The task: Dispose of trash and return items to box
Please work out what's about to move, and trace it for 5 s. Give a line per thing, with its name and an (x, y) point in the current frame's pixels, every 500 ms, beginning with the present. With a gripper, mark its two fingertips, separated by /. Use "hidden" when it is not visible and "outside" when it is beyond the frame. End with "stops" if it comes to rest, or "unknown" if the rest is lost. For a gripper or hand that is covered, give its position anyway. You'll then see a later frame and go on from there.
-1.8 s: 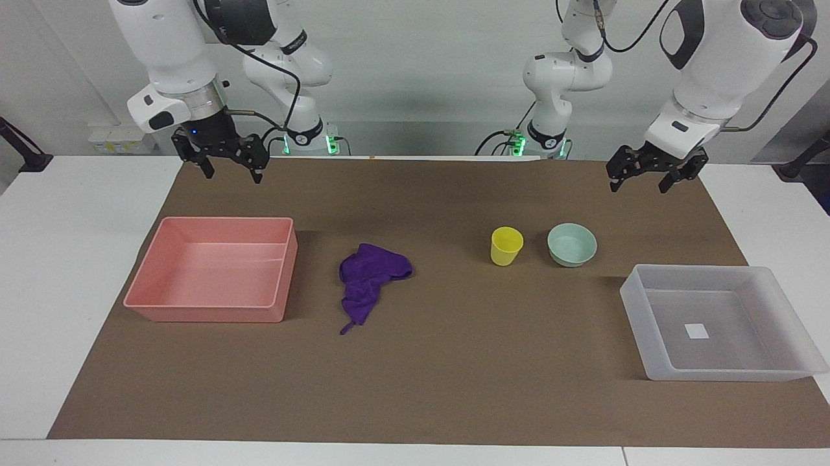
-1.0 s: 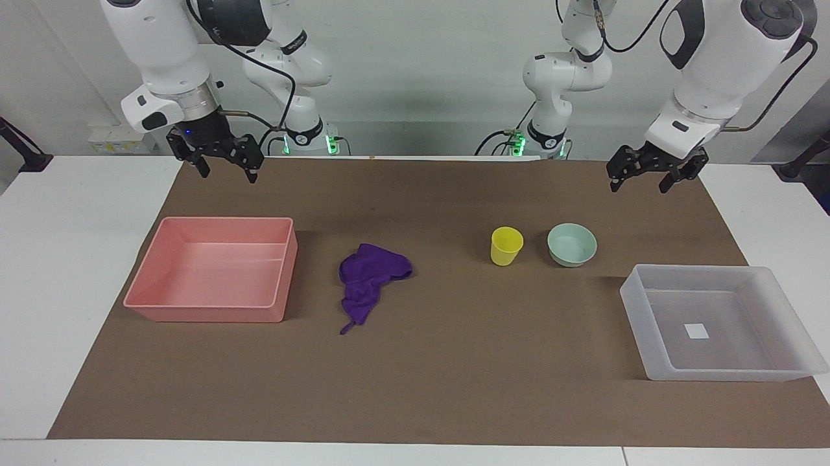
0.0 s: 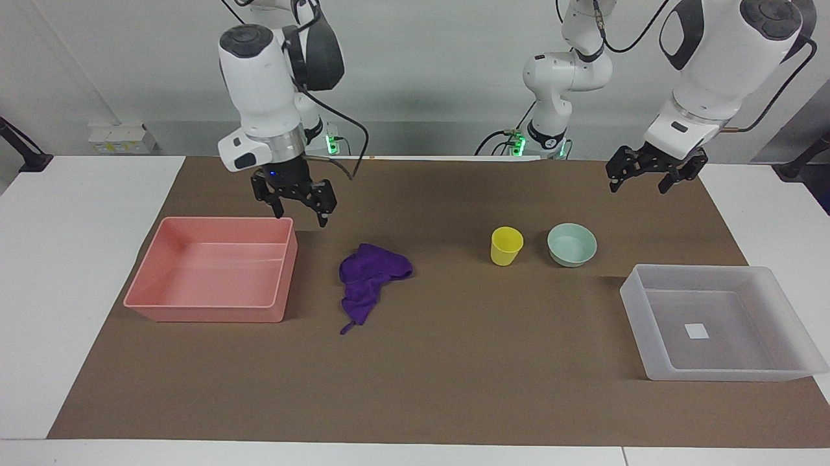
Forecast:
purple cloth: (370, 277) (370, 277) (370, 277) (370, 279) (338, 259) (273, 241) (239, 244) (246, 267) stops
pale green bowl: (572, 245) (572, 245) (572, 245) (572, 245) (572, 245) (571, 233) (593, 222) (615, 213) (642, 223) (699, 263) (729, 298)
robot's left gripper: (615, 189)/(660, 190) (616, 191)/(661, 192) (604, 223)/(644, 222) (588, 245)/(622, 243) (581, 241)/(600, 241) (588, 235)/(589, 235) (610, 222)/(611, 222) (638, 212)/(639, 212) (665, 219)/(667, 219) (726, 255)/(727, 255) (756, 295)/(758, 295)
robot's right gripper: (283, 216)/(323, 224) (340, 246)/(373, 258) (354, 261)/(384, 274) (362, 271)/(378, 278) (339, 251)/(342, 253) (272, 224)/(274, 226) (223, 230)/(224, 232) (221, 229)/(232, 238) (203, 184)/(239, 197) (187, 156)/(230, 166) (187, 162)/(231, 171)

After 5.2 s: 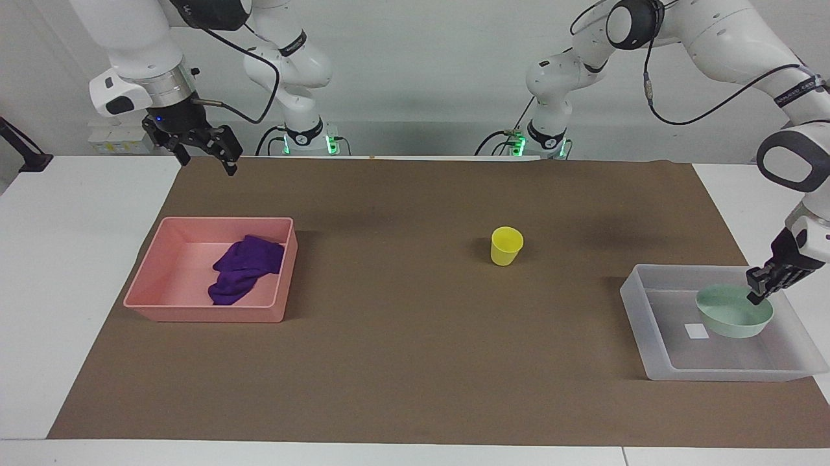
pale green bowl: (734, 311) (715, 318) (707, 314) (697, 313) stops
robot's left gripper: (755, 301)/(756, 301) (734, 311)/(735, 310) (729, 304)/(730, 304) (716, 307)/(717, 307) (713, 310)/(723, 308) (718, 308)/(754, 304) (674, 271)/(715, 272) (574, 256)/(611, 258) (521, 243)/(555, 248) (511, 239)/(535, 243) (517, 243)/(519, 243)

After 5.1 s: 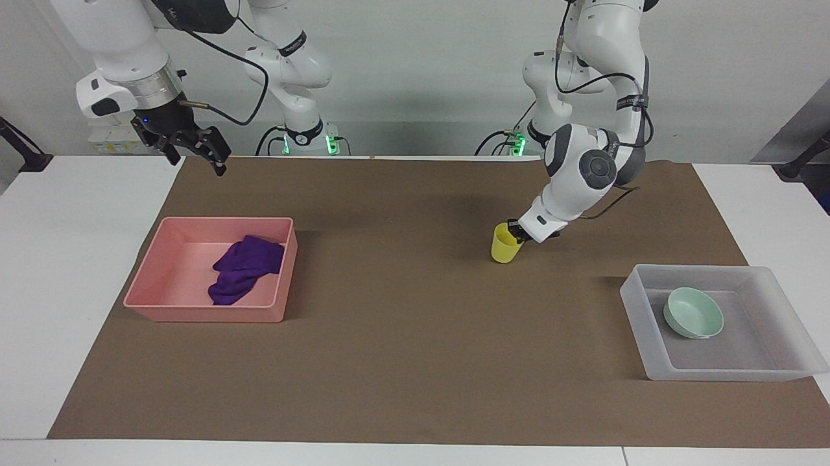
yellow cup: (507, 242) (515, 240) (547, 222) (590, 213) (640, 210) (691, 231) (712, 265) (706, 287) (704, 305) stops
robot's left gripper: (518, 243)/(519, 243) (526, 240)/(527, 240) (559, 221)/(561, 221) (606, 210)/(607, 210) (649, 204)/(650, 204) (710, 225)/(712, 225) (728, 255)/(729, 255) (720, 281)/(722, 280) (711, 292)/(712, 292) (713, 303)/(739, 294) (689, 255)/(729, 250)

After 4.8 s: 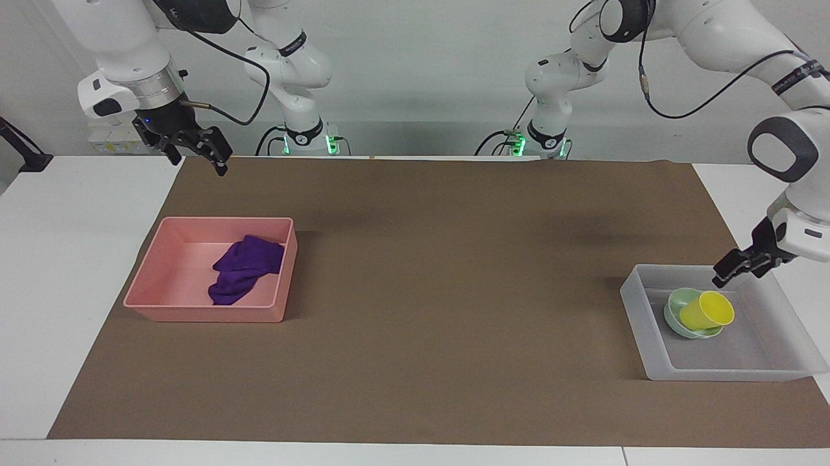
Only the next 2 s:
robot's left gripper: (719, 285)/(755, 275) (653, 222)/(698, 218) (621, 179)/(667, 176) (621, 171)/(665, 167) (620, 169)/(664, 166)

